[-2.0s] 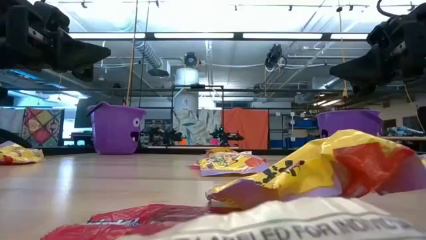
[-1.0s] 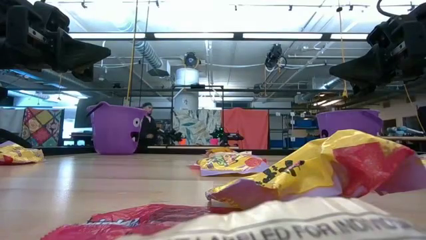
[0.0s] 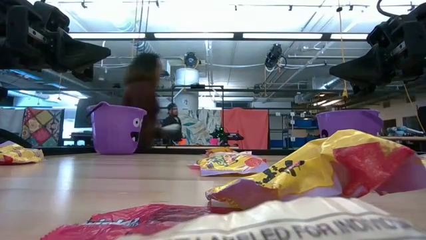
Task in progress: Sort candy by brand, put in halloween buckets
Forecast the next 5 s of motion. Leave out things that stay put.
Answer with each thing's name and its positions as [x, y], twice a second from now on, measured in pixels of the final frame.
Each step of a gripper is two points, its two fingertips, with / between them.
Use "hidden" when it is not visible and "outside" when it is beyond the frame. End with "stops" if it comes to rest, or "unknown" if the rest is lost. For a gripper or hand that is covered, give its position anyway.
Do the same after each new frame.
robot's left gripper: [109, 54]/[109, 53] [112, 56]/[111, 56] [109, 25]/[109, 24] [110, 21]/[110, 20] [121, 28]/[121, 27] [150, 25]/[149, 16] [182, 42]/[182, 34] [203, 95]/[205, 89] [213, 120]/[216, 117] [227, 119]/[227, 120] [223, 144]/[220, 152]
robot's right gripper: [330, 72]/[329, 73] [330, 72]/[329, 73] [328, 69]/[327, 70] [327, 48]/[327, 49] [324, 36]/[323, 39] outside [272, 21]/[272, 24] [281, 49]/[281, 51] [284, 21]/[283, 26] [274, 30]/[274, 38] [288, 53]/[289, 61]

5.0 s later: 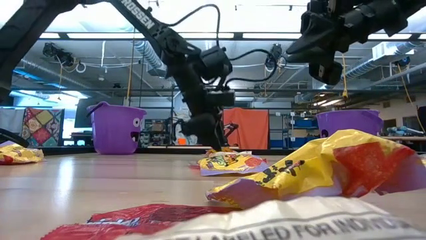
yellow candy packet: [221, 153] [222, 153] [224, 152] [206, 121] [165, 98] [129, 102] hidden hidden hidden hidden hidden
robot's left gripper: [223, 144]/[220, 152] [223, 148]/[222, 152] [220, 151]/[220, 151] [206, 111]/[206, 111] [157, 86]/[157, 86] [125, 93]/[125, 93] [105, 103]/[107, 103] [128, 72]/[134, 70] [158, 38]/[160, 31] [207, 23]/[208, 14] [288, 49]/[291, 37]
robot's right gripper: [288, 53]/[289, 61] [285, 57]/[285, 63] [282, 63]/[282, 66] [278, 66]/[278, 67] [278, 67]/[278, 68] [279, 64]/[280, 65] [286, 66]/[288, 75] [356, 115]/[355, 126] [397, 157]/[392, 161] [355, 125]/[356, 134] [378, 99]/[382, 104]

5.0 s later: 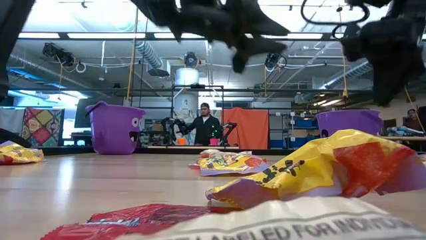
yellow candy packet: hidden hidden hidden hidden hidden hidden hidden [274, 119] [224, 155] stops
robot's left gripper: [288, 49]/[291, 37] [350, 87]/[355, 73] [361, 137]/[373, 132] [378, 152]/[392, 148] [382, 169]/[398, 168] [415, 192]/[417, 193] [339, 145]/[339, 145] [261, 104]/[261, 104] [207, 90]/[207, 90] [224, 120]/[230, 116] [218, 150]/[226, 147]
robot's right gripper: [378, 99]/[382, 104] [386, 90]/[390, 95] [397, 90]/[401, 95] [401, 89]/[404, 95] [404, 88]/[408, 94] [412, 86]/[416, 93] [391, 92]/[395, 96] [377, 93]/[381, 96] [353, 83]/[356, 88] [346, 84]/[350, 88] [345, 83]/[348, 87]

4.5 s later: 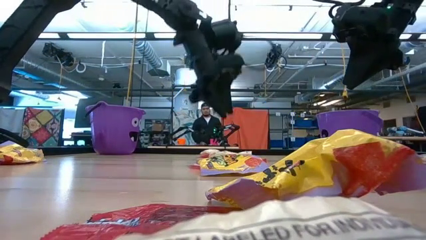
yellow candy packet: [224, 155] [224, 155] [224, 155] [197, 131] [170, 108] [149, 89] hidden hidden hidden hidden hidden
robot's left gripper: [224, 120]/[230, 116] [218, 150]/[226, 147] [218, 162]/[225, 160] [212, 143]/[212, 143] [171, 92]/[171, 92] [134, 84]/[134, 84] [110, 96]/[113, 97] [111, 96]/[115, 97] [115, 67]/[118, 64] [105, 57]/[108, 53] [22, 87]/[26, 80]
robot's right gripper: [346, 84]/[350, 88] [345, 83]/[348, 87] [344, 81]/[348, 86] [339, 79]/[344, 84] [313, 85]/[318, 93] [310, 113]/[316, 121] [311, 121]/[317, 128] [304, 121]/[310, 127] [300, 121]/[305, 127] [293, 119]/[298, 125] [292, 120]/[297, 125]

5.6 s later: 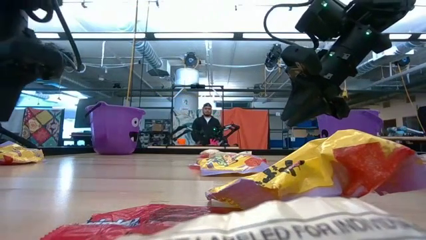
yellow candy packet: [17, 154] [18, 153] [18, 152] [50, 135] [87, 117] [121, 98] [126, 90] hidden hidden hidden hidden
robot's left gripper: outside outside/[5, 143] outside outside [72, 117]/[72, 117] [128, 91]/[128, 91] [126, 92]/[126, 92] [123, 101]/[126, 101] [128, 102]/[135, 102] [159, 91]/[164, 86] [190, 42]/[189, 28]

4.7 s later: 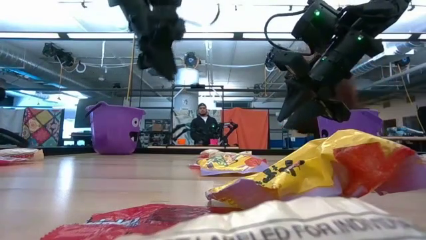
yellow candy packet: hidden hidden hidden hidden hidden hidden hidden hidden [103, 91] [131, 99] [134, 101]
robot's left gripper: [173, 80]/[177, 73] [198, 30]/[196, 12] [128, 81]/[133, 56] outside outside outside outside [20, 94]/[20, 94] [130, 71]/[130, 71] [138, 93]/[138, 93] [130, 98]/[130, 98]
robot's right gripper: [281, 120]/[288, 126] [283, 118]/[289, 123] [288, 118]/[291, 123] [291, 117]/[294, 122] [291, 115]/[295, 121] [288, 112]/[292, 118] [287, 112]/[291, 118] [281, 105]/[286, 112] [283, 104]/[286, 111] [279, 105]/[284, 112] [275, 111]/[281, 117]

